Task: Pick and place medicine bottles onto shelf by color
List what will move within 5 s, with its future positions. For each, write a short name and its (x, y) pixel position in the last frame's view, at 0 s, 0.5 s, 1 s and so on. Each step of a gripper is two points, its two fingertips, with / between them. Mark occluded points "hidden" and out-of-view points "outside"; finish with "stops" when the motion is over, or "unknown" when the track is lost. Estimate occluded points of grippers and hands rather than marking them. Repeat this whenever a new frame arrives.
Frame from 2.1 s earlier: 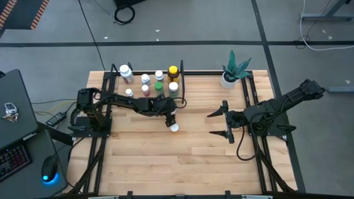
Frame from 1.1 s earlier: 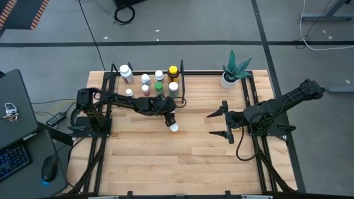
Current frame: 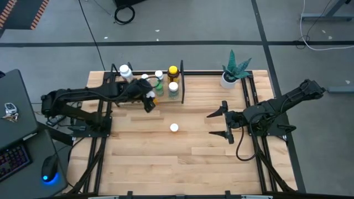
orange pill bottle with white cap: (152, 98) (145, 80) hidden hidden hidden hidden hidden hidden hidden hidden hidden
robot's left gripper: (151, 92)/(155, 98) (140, 74)/(146, 79) (132, 74)/(138, 79) (135, 75)/(141, 79) (138, 72)/(144, 77) (135, 73)/(141, 76) (135, 76)/(141, 79) (134, 76)/(141, 79) (133, 76)/(140, 78) (133, 78)/(140, 80) (133, 78)/(141, 81)

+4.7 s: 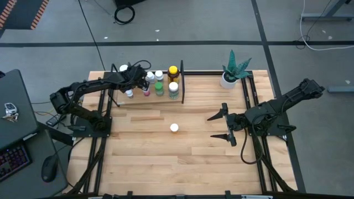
robot's left gripper: (133, 78)/(140, 81) (133, 78)/(141, 81) (136, 75)/(143, 79) (137, 81)/(142, 85) (137, 84)/(142, 89) (139, 84)/(144, 89) (152, 99)/(155, 104) (158, 118)/(160, 128) (165, 122)/(167, 134) (173, 122)/(174, 134) (175, 122)/(176, 134)

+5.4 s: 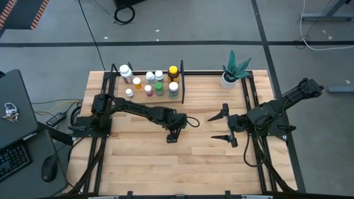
robot's left gripper: (177, 124)/(177, 135) (177, 126)/(177, 135) (176, 127)/(176, 134) (173, 124)/(173, 131) (163, 117)/(164, 123) (149, 104)/(151, 110) (141, 93)/(145, 97) (140, 92)/(144, 95) stops

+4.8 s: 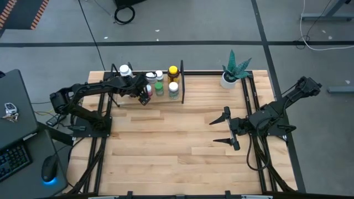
robot's left gripper: (138, 90)/(145, 96) (139, 90)/(145, 96) (139, 88)/(145, 94) (141, 85)/(148, 92) (145, 93)/(149, 100) (142, 103)/(143, 110) (140, 111)/(139, 119) (135, 114)/(134, 121) stops
robot's right gripper: (213, 140)/(209, 124) (213, 140)/(209, 124) (213, 140)/(209, 124) (213, 140)/(209, 124) (213, 134)/(211, 119) (222, 125)/(220, 110) (224, 121)/(222, 108) (224, 115)/(223, 106) stops

